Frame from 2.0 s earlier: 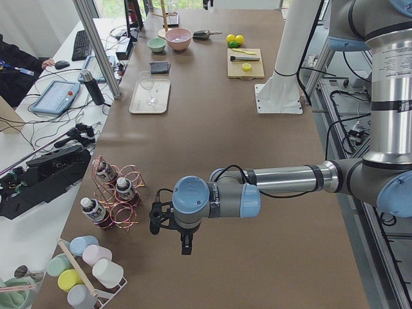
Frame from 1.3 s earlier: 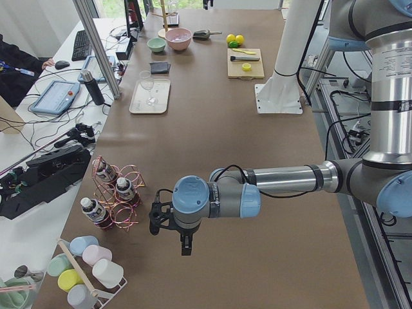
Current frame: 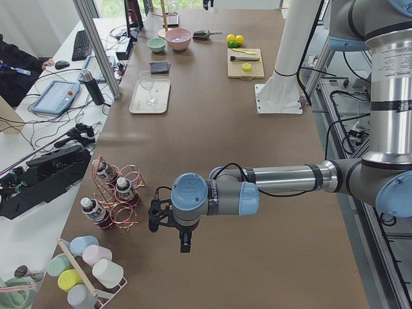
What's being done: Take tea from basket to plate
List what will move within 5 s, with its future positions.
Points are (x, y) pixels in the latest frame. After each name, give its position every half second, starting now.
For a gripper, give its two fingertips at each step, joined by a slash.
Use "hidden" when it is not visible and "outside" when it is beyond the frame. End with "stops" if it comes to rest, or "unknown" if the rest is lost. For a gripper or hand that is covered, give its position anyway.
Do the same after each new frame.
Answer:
robot's left gripper: (184, 245)/(185, 219) (186, 246)/(187, 220) (187, 246)/(187, 220) (187, 245)/(187, 218) (188, 245)/(188, 219) (188, 244)/(188, 218) (185, 242)/(186, 216) (162, 222)/(168, 198) (144, 205)/(159, 186) (121, 193)/(144, 182) (97, 176)/(124, 172)

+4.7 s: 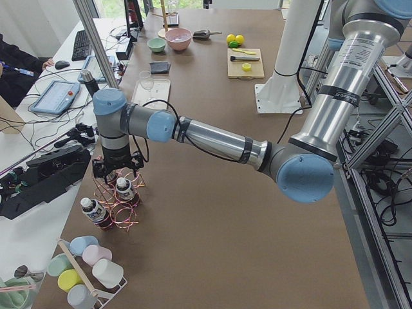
copper wire basket: (117, 195) (117, 195) (117, 195) (117, 195) (117, 195) (118, 193) (120, 182) (122, 172) (139, 152) (162, 129) (182, 115)
white-capped tea bottle: (106, 173) (106, 173) (106, 173) (106, 173) (106, 174) (105, 172) (104, 164) (103, 155) (121, 137) (145, 116) (167, 102)
white-capped tea bottle: (127, 192) (127, 192) (127, 192) (127, 192) (127, 192) (127, 191) (127, 179) (127, 167) (144, 147) (167, 126) (188, 112)
white-capped tea bottle: (97, 214) (97, 214) (97, 214) (97, 214) (97, 214) (98, 212) (102, 203) (107, 193) (126, 172) (150, 147) (171, 131)
robot's left gripper: (109, 183)/(135, 177) (92, 175)/(119, 172) (82, 174)/(110, 170) (81, 171)/(107, 168) (84, 170)/(107, 167) (91, 171)/(99, 170) (91, 169)/(97, 168) (93, 150)/(100, 148) (109, 118)/(115, 116) (142, 93)/(147, 92) (170, 82)/(175, 81)

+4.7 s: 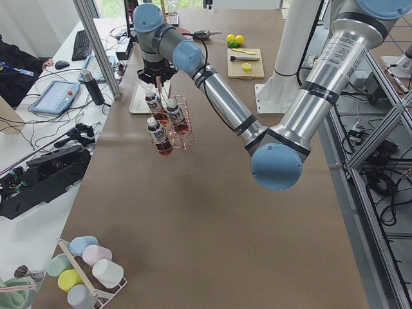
copper wire basket: (171, 120) (190, 111) (208, 103) (213, 98) (216, 93) (219, 90) (222, 90) stops
white-capped tea bottle: (156, 107) (176, 99) (196, 91) (202, 85) (205, 81) (208, 78) (211, 77) stops
white-capped tea bottle: (177, 117) (195, 108) (214, 100) (218, 95) (221, 90) (223, 87) (226, 86) stops
white-capped tea bottle: (160, 136) (179, 127) (199, 117) (203, 111) (205, 106) (208, 102) (212, 101) (213, 100) stops
robot's left gripper: (157, 86)/(162, 85) (179, 78)/(184, 77) (197, 76)/(201, 75) (200, 64)/(204, 63) (204, 61)/(208, 61) (208, 60)/(212, 59) (211, 60)/(215, 59) (210, 61)/(214, 60) (210, 61)/(214, 60) stops
robot's right gripper: (207, 13)/(204, 9) (206, 16)/(201, 12) (203, 19)/(197, 15) (201, 21)/(195, 16) (202, 23)/(194, 18) (202, 24)/(193, 19) (195, 20)/(186, 14) (195, 17)/(185, 11) (199, 28)/(191, 23) (200, 40)/(201, 38) (203, 56)/(210, 53)

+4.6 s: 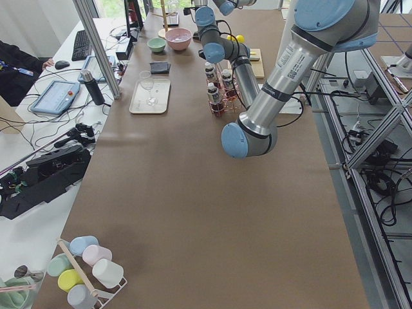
copper wire basket: (224, 90) (224, 90) (224, 90) (224, 90) (224, 90) (223, 90) (213, 86) (203, 82) (186, 93) (166, 110) (154, 126)
white-capped tea bottle: (211, 77) (211, 77) (211, 77) (211, 75) (209, 68) (204, 62) (181, 63) (158, 63) hidden hidden hidden
white-capped tea bottle: (229, 85) (229, 85) (229, 85) (229, 85) (229, 85) (227, 85) (219, 82) (210, 79) (193, 89) (172, 104) (160, 120)
white-capped tea bottle: (215, 100) (215, 100) (215, 100) (215, 100) (215, 100) (213, 99) (204, 96) (194, 93) (177, 105) (157, 123) (145, 141)
robot's left gripper: (212, 62)/(216, 61) (213, 62)/(217, 61) (213, 61)/(217, 61) (213, 61)/(217, 60) (213, 61)/(217, 60) (213, 60)/(217, 60) (212, 58)/(216, 58) (203, 50)/(207, 49) (189, 51)/(194, 49) (162, 70)/(167, 68) (146, 91)/(151, 88)
robot's right gripper: (201, 42)/(203, 40) (204, 58)/(212, 55) (206, 67)/(214, 63) (205, 68)/(210, 65) (205, 63)/(208, 61) (197, 40)/(200, 40) (173, 37)/(177, 37) (151, 46)/(154, 46) (146, 57)/(148, 56) (148, 60)/(149, 59) (150, 61)/(151, 60)

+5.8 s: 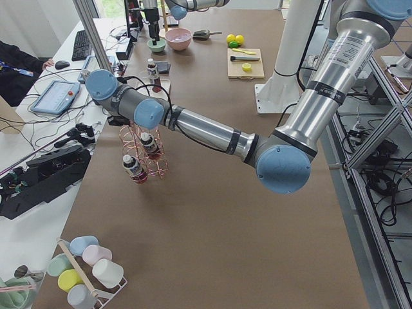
copper wire basket: (144, 151) (143, 156) (143, 161) (142, 164) (141, 163) stops
white-capped tea bottle: (151, 146) (150, 152) (149, 158) (149, 162) (149, 160) stops
white-capped tea bottle: (135, 169) (132, 175) (129, 180) (127, 183) (127, 181) stops
robot's left gripper: (131, 125)/(136, 123) (124, 135)/(130, 134) (122, 139)/(127, 138) (122, 139)/(128, 139) (119, 140)/(134, 139) (114, 139)/(137, 138) (99, 149)/(124, 142) (89, 178)/(108, 158) (120, 209)/(125, 183) (159, 241)/(158, 214) (177, 254)/(176, 227)
robot's right gripper: (154, 45)/(157, 41) (171, 30)/(173, 26) (184, 25)/(188, 20) (195, 19)/(198, 14) (196, 17)/(200, 11) stops

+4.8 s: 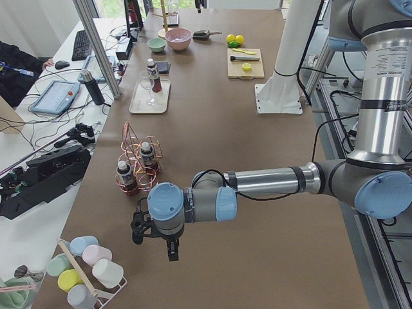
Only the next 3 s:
robot's left gripper: (175, 253)/(174, 226) (171, 240)/(172, 214) (170, 218)/(171, 195) (173, 218)/(173, 195) (175, 221)/(174, 198) stops

